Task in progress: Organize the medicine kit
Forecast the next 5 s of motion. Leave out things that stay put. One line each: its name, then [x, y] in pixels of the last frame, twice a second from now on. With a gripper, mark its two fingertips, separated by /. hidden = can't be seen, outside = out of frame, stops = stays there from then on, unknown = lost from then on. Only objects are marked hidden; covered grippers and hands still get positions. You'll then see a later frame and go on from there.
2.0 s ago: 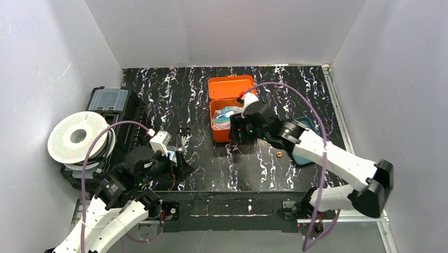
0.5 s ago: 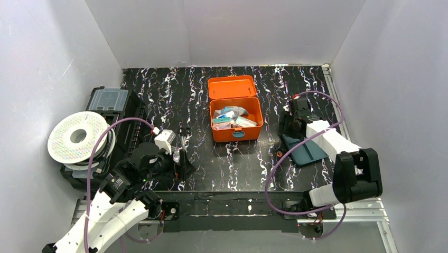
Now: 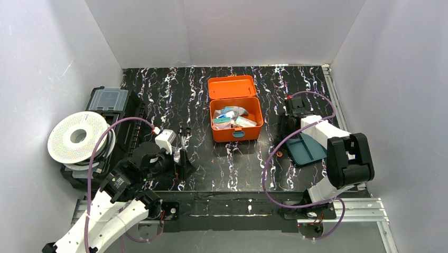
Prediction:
orange medicine box: [235, 110] [235, 110] [235, 110] [230, 109] [218, 106] [211, 106] stops
teal divided tray: [303, 143] [300, 145] [291, 149] [274, 146] [259, 143] [257, 147] [263, 157] [265, 161] stops
small round copper tin: [279, 154] [279, 154] [269, 153] [254, 152] [238, 152] [234, 151] [234, 151] [234, 151] [234, 151] hidden hidden
robot's left gripper: [179, 163]/[196, 169] [179, 163]/[196, 169] [179, 163]/[196, 169] [179, 162]/[196, 169] [179, 162]/[196, 169] [179, 162]/[196, 169] [179, 162]/[196, 169] [176, 162]/[195, 165] [174, 162]/[194, 164] [168, 161]/[187, 164] [173, 162]/[190, 168]
robot's right gripper: [278, 135]/[288, 137] [280, 136]/[282, 136] [273, 136]/[274, 136] [256, 136]/[257, 136] [240, 132]/[241, 132] [237, 138]/[238, 138] [242, 149]/[248, 149] [241, 139]/[254, 139] [234, 155]/[248, 152] [227, 156]/[240, 152] [226, 156]/[239, 152]

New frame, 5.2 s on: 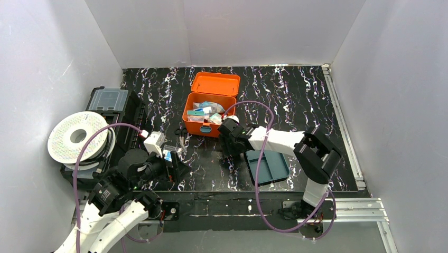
robot's right gripper: [226, 154]/[239, 151] [227, 151]/[236, 149] [228, 151]/[233, 149] [232, 148]/[234, 147] [228, 151]/[239, 148] [225, 154]/[237, 151] [224, 153]/[233, 151] [227, 153]/[232, 152] [227, 153]/[232, 151] [237, 147]/[242, 146] [250, 150]/[255, 149]

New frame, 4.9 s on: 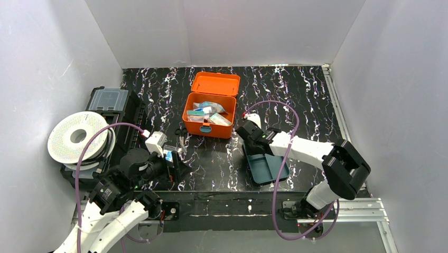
robot's left gripper: [175, 162]/[192, 168] [175, 162]/[192, 168] [176, 163]/[193, 168] [176, 163]/[193, 169] [175, 163]/[193, 167] [169, 161]/[190, 160] [164, 158]/[184, 156] [166, 164]/[182, 162] [173, 164]/[180, 162] [179, 162]/[179, 162] [179, 166]/[179, 166]
robot's right gripper: [249, 150]/[255, 149] [250, 148]/[255, 148] [247, 149]/[260, 147] [252, 142]/[269, 141] [250, 143]/[267, 141] [243, 144]/[260, 140] [242, 149]/[257, 145] [241, 151]/[256, 146] [242, 153]/[256, 148] [242, 152]/[257, 148] [245, 154]/[260, 149]

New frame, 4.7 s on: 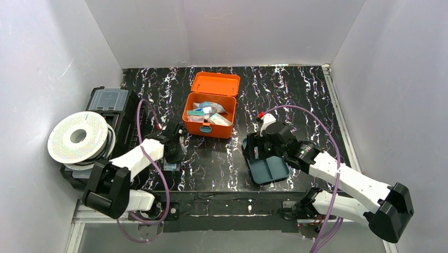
clear bag with blue packets: [172, 159] [175, 166] [190, 166] [203, 165] [207, 165] [209, 166] [211, 166] [213, 167] [227, 162] [250, 155] [260, 157]
robot's left gripper: [179, 162]/[179, 162] [181, 166]/[181, 166] [194, 168]/[194, 168] [205, 167]/[205, 167] [208, 166]/[208, 166] [211, 165]/[211, 165] [213, 167]/[213, 167] [215, 168]/[215, 168] [212, 168]/[221, 169] [207, 166]/[216, 169] [189, 163]/[201, 168]
robot's right gripper: [243, 153]/[258, 148] [247, 154]/[262, 150] [247, 156]/[262, 152] [235, 162]/[249, 158] [218, 157]/[234, 155] [208, 155]/[224, 154] [207, 158]/[222, 156] [213, 159]/[213, 159] [224, 157]/[224, 157] [255, 142]/[255, 142] [258, 152]/[258, 152]

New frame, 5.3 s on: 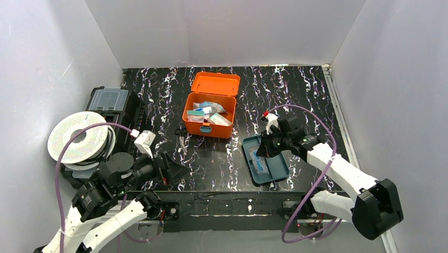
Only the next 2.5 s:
clear bag with blue packets: [260, 163] [260, 166] [259, 171] stops
robot's left gripper: [177, 162]/[191, 168] [167, 162]/[183, 168] stops
robot's right gripper: [257, 153]/[257, 153] [256, 157]/[256, 157] [256, 164]/[256, 164] [257, 159]/[263, 158] [265, 153]/[266, 153] [262, 168]/[262, 168]

